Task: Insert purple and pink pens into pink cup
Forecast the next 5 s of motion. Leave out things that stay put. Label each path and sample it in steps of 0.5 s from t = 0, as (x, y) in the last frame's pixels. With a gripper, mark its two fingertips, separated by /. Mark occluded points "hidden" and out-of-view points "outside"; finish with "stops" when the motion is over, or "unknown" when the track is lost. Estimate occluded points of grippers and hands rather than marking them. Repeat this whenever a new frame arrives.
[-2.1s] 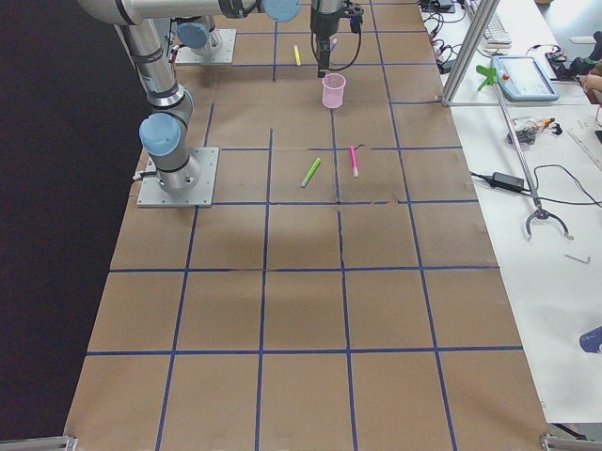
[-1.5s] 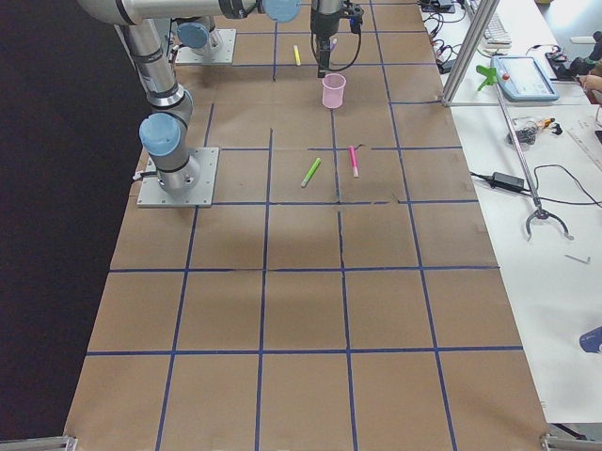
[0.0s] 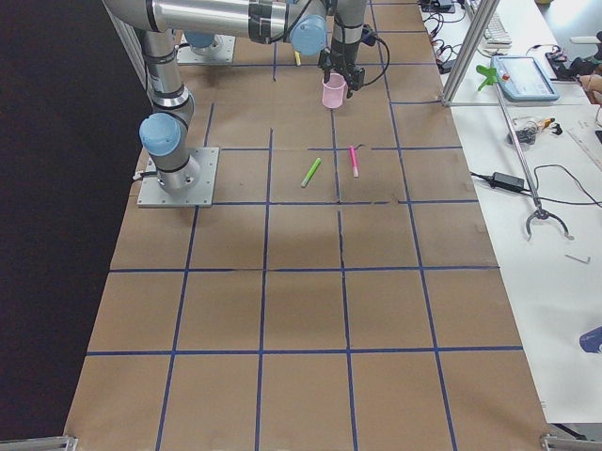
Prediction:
robot's left gripper: outside outside (325, 3)/(345, 6) (325, 23)/(344, 27) (323, 40)/(342, 44) (320, 47)/(338, 51) (320, 49)/(337, 53) (320, 49)/(337, 53) (324, 50)/(336, 53) (327, 52)/(334, 53) (329, 52)/(332, 52)
robot's right gripper: (327, 81)/(347, 96) (323, 106)/(347, 115) (328, 140)/(353, 143) (330, 148)/(355, 147) (335, 149)/(359, 149) (341, 150)/(364, 150) (341, 154)/(363, 153) (345, 156)/(358, 156) (347, 157)/(358, 156) (350, 157)/(355, 157) (352, 156)/(356, 156)

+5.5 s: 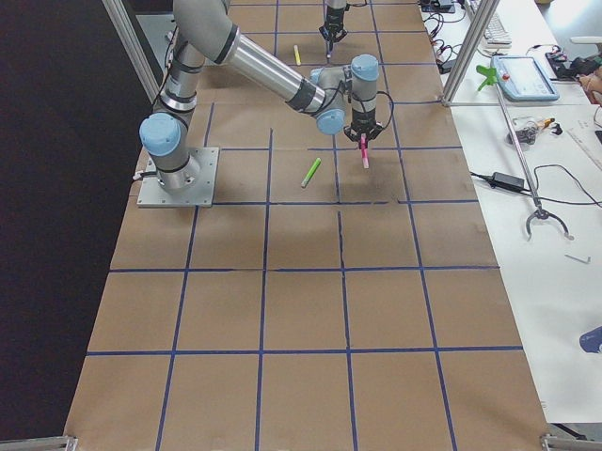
pink pen: (364, 151) (374, 116) (368, 92) (359, 70) (351, 59) (344, 67) (337, 76) (335, 80) (334, 84) stops
robot's left gripper: (331, 51)/(332, 51) (331, 51)/(331, 51) (328, 51)/(334, 52) (328, 51)/(335, 52) (329, 51)/(335, 52) (330, 52)/(334, 53) (332, 48)/(335, 49) (332, 33)/(335, 33) (328, 12)/(332, 12) outside outside
robot's right gripper: (362, 145)/(367, 145) (372, 111)/(377, 111) (374, 66)/(379, 65) (365, 40)/(369, 39) (348, 47)/(353, 47) (340, 54)/(345, 54) (336, 58)/(340, 58) (334, 61)/(338, 61) (333, 64)/(339, 65) (329, 63)/(346, 65) (333, 67)/(355, 74)

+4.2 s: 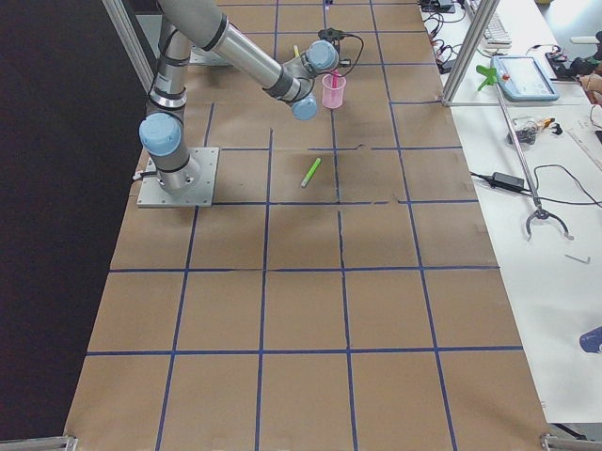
purple pen: hidden hidden hidden hidden hidden hidden (360, 44) (357, 48) (351, 54) (346, 60) (342, 68)
robot's left gripper: (329, 3)/(333, 3) outside outside outside outside (344, 18)/(348, 17) (359, 50)/(364, 50) (362, 58)/(366, 57) (357, 61)/(361, 59) (348, 73)/(353, 72) (343, 77)/(348, 76)
robot's right gripper: (332, 64)/(341, 65) (331, 64)/(350, 67) (334, 73)/(356, 81) (331, 71)/(349, 87) (327, 66)/(334, 85) (320, 54)/(318, 73) (314, 55)/(313, 74) (315, 61)/(314, 80) stops

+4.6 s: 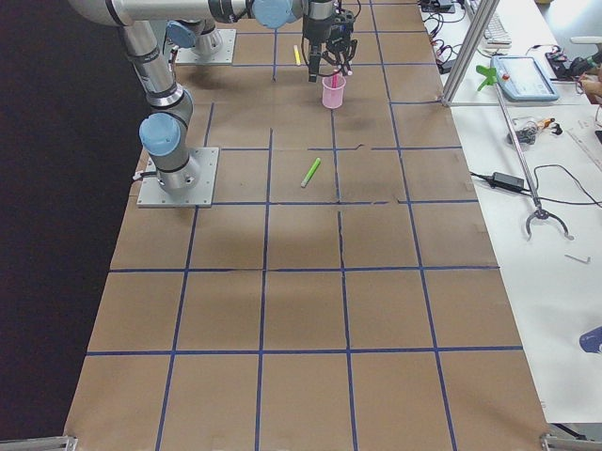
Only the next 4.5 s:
purple pen: (344, 62) (341, 69) (338, 77) (336, 83) stops
robot's left gripper: (347, 75)/(351, 74) (341, 78)/(346, 77) (335, 83)/(339, 82) (331, 83)/(343, 79) (331, 72)/(352, 63) (329, 51)/(351, 41) (320, 18)/(341, 14) outside/(340, 3) outside/(339, 2) outside

